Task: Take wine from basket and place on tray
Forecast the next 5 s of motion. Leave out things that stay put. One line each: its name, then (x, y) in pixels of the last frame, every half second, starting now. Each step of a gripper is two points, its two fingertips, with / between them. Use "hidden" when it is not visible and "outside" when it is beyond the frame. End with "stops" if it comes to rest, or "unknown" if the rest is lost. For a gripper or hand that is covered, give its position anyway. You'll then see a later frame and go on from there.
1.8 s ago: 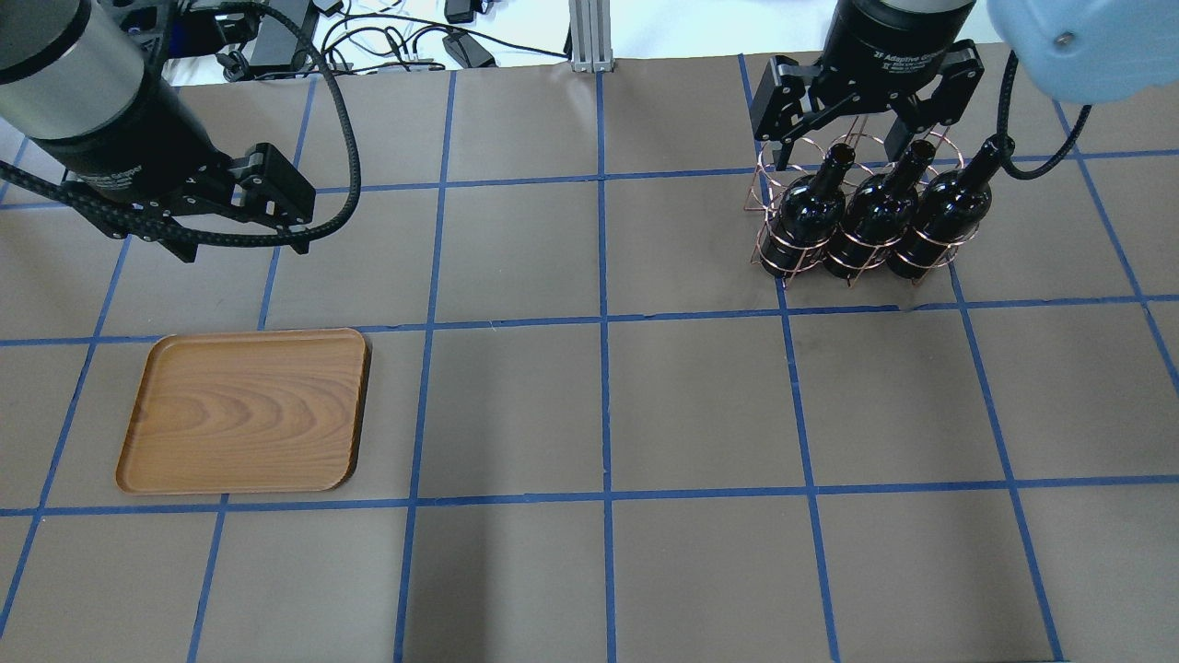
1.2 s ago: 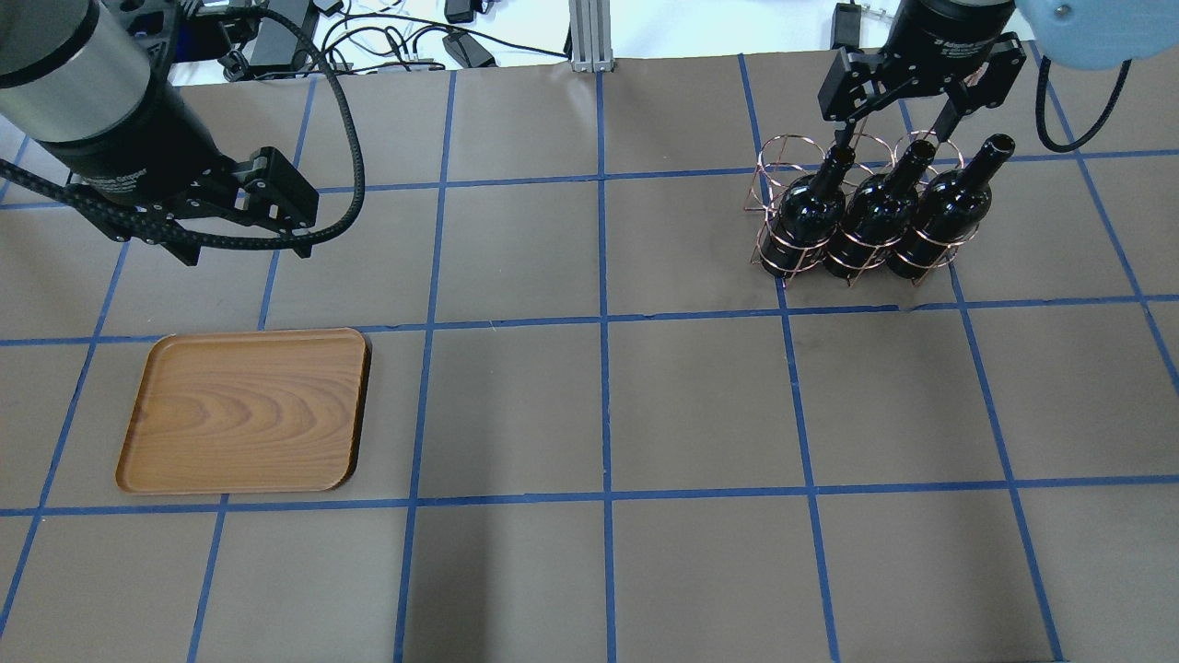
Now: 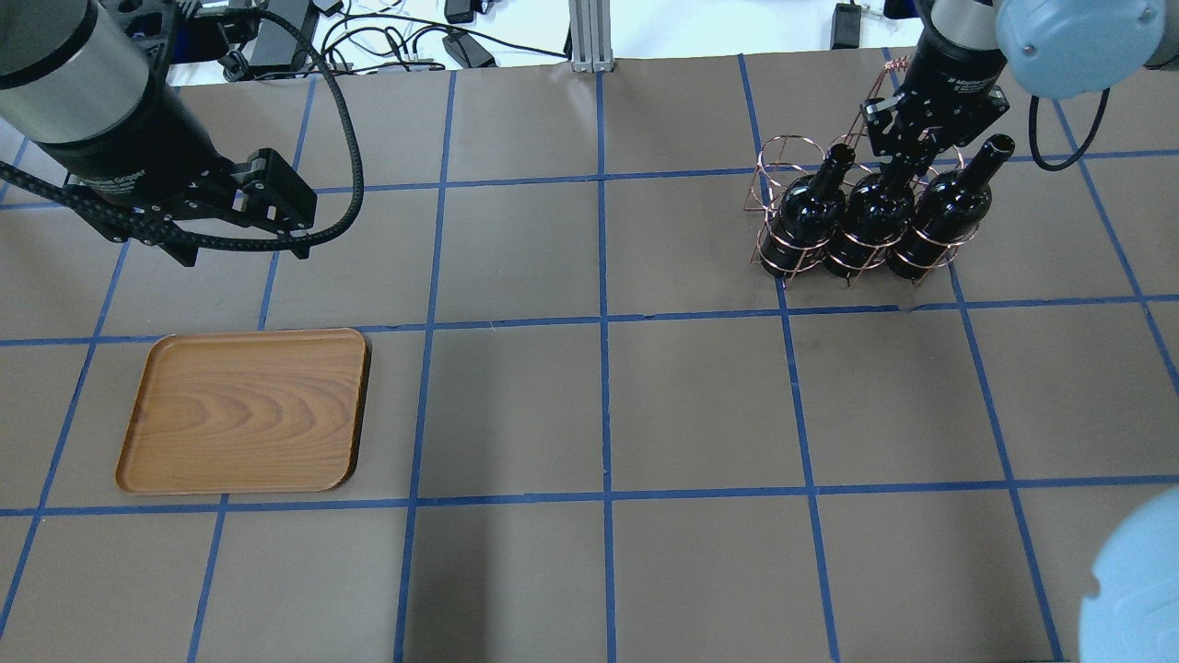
dark wine bottle: (879, 214) (887, 199) (931, 160) (918, 233) (805, 305) (647, 320) (565, 366) (545, 406) (525, 446) stops
robot's left gripper: (197, 256)/(300, 249) (199, 257)/(302, 249) (197, 255)/(300, 248) (195, 254)/(298, 247) (196, 254)/(299, 246) (185, 250)/(291, 242) (162, 245)/(267, 234) (155, 245)/(260, 233) (154, 248)/(260, 236) (154, 255)/(259, 247) (182, 254)/(283, 255)
robot's right gripper: (881, 169)/(929, 164) (903, 151)/(932, 148) (964, 85)/(1000, 81) (943, 159)/(978, 156) (820, 252)/(855, 252) (632, 267)/(665, 271) (523, 340)/(557, 344) (496, 404)/(529, 405) (480, 413)/(537, 414) (493, 370)/(570, 372) (646, 262)/(726, 262)

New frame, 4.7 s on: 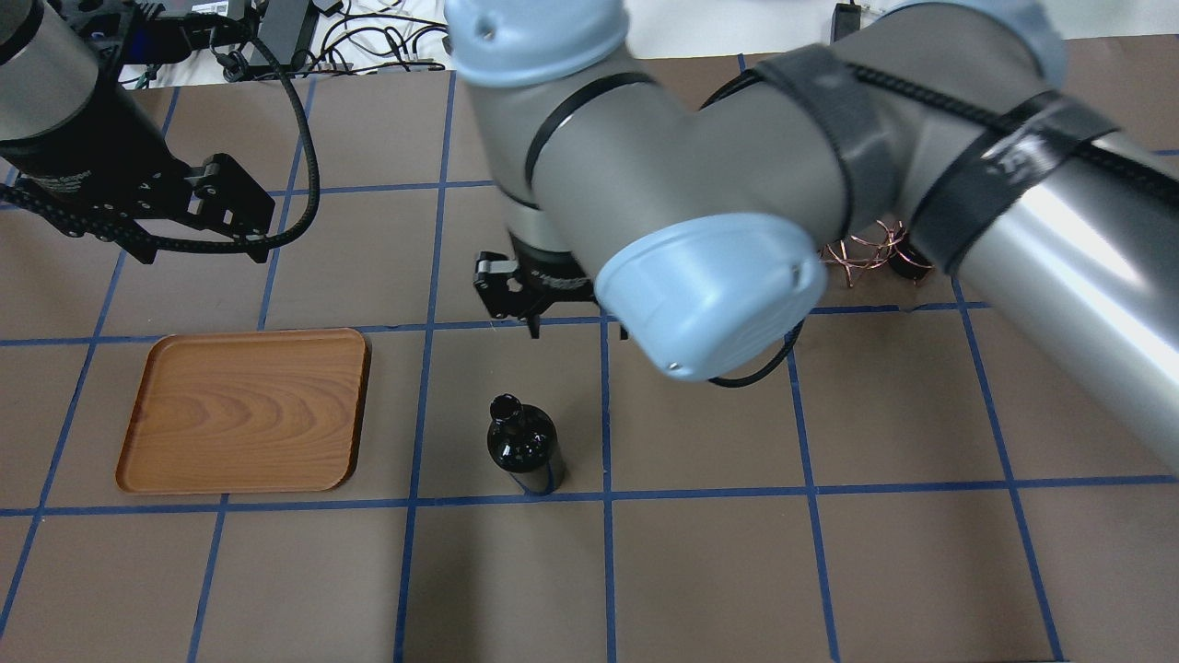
dark wine bottle: (525, 446) (525, 446) (525, 446) (525, 446) (525, 446) (525, 446) (525, 446) (525, 446) (528, 447) (501, 418) (394, 349)
robot's left gripper: (156, 254)/(260, 252) (225, 259)/(325, 261) (366, 316)/(464, 325) (448, 357)/(539, 370) (461, 386)/(547, 402) (465, 408)/(542, 423) (474, 416)/(537, 428) (497, 428)/(536, 435) (502, 430)/(536, 435) (489, 412)/(520, 417) (339, 304)/(371, 309)
robot's right gripper: (540, 330)/(619, 331) (709, 228)/(789, 228) (785, 190)/(869, 190) (784, 166)/(888, 166) (783, 157)/(894, 161) (779, 141)/(888, 144) (777, 163)/(883, 167) (778, 172)/(882, 175) (826, 148)/(931, 145) (825, 150)/(929, 149) (798, 159)/(901, 155)

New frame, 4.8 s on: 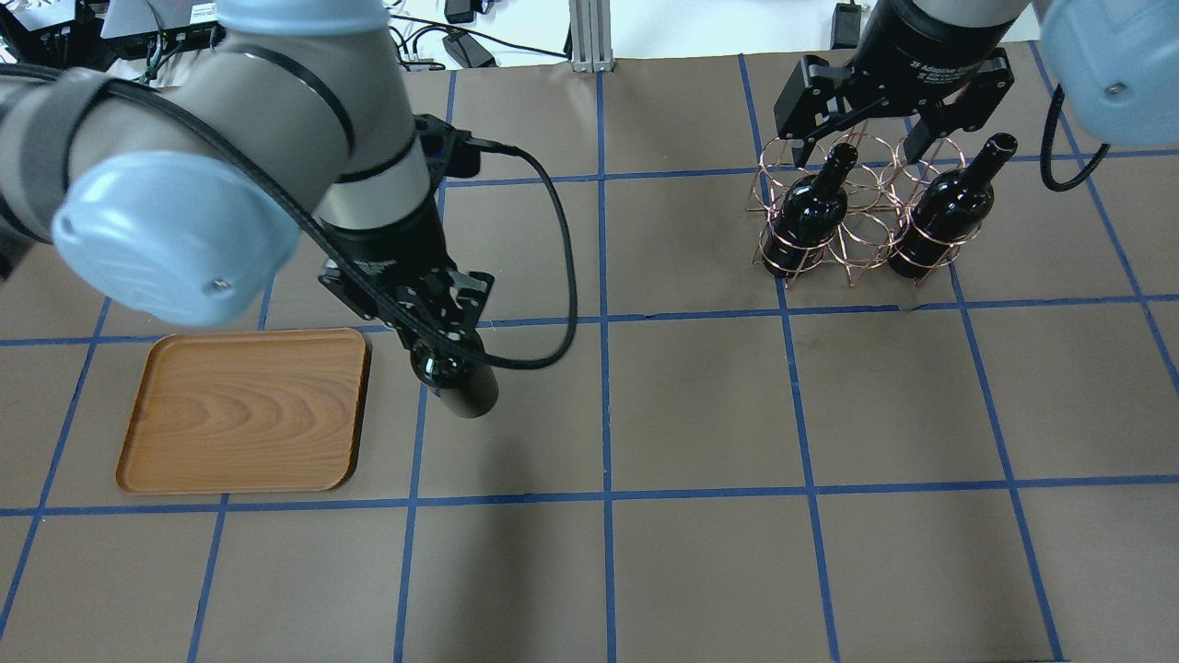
dark wine bottle: (453, 372) (293, 319) (220, 340) (196, 369) (199, 381) stops
robot's left gripper: (407, 339)/(439, 344) (220, 281)/(249, 287) (135, 313)/(162, 317) (120, 334)/(145, 338) (110, 336)/(149, 343) (59, 310)/(139, 323) (22, 293)/(117, 305) (148, 278)/(248, 283) (232, 271)/(330, 275) (251, 272)/(352, 275) (252, 272)/(353, 273)

